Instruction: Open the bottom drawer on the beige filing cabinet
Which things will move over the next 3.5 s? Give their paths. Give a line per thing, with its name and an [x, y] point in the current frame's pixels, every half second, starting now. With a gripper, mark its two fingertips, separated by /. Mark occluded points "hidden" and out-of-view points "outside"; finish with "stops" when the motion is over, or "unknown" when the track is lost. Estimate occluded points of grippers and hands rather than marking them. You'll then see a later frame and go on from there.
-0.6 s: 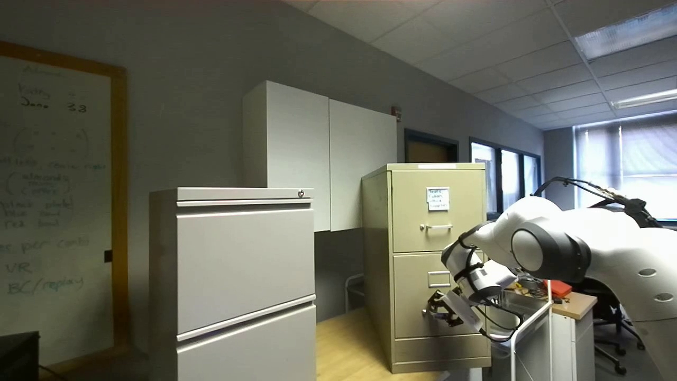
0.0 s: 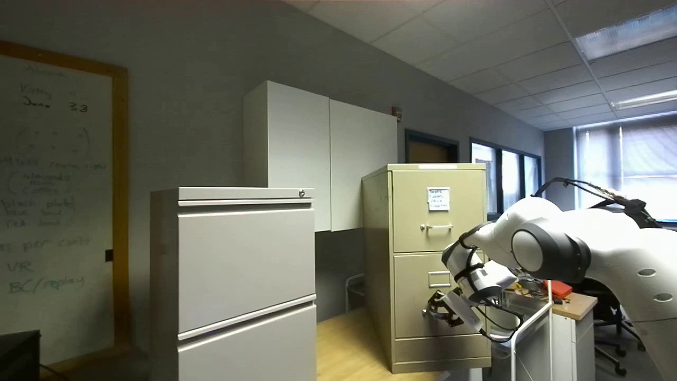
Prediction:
beige filing cabinet drawer: [438, 295] [440, 298] [442, 301] [451, 311] [463, 321] [471, 324] [478, 326] [486, 328]
gripper: [434, 317]/[432, 316] [434, 318]/[432, 316] [439, 325]/[437, 323] [452, 340]/[450, 338] [469, 360]/[467, 357] outside/[487, 380] outside outside

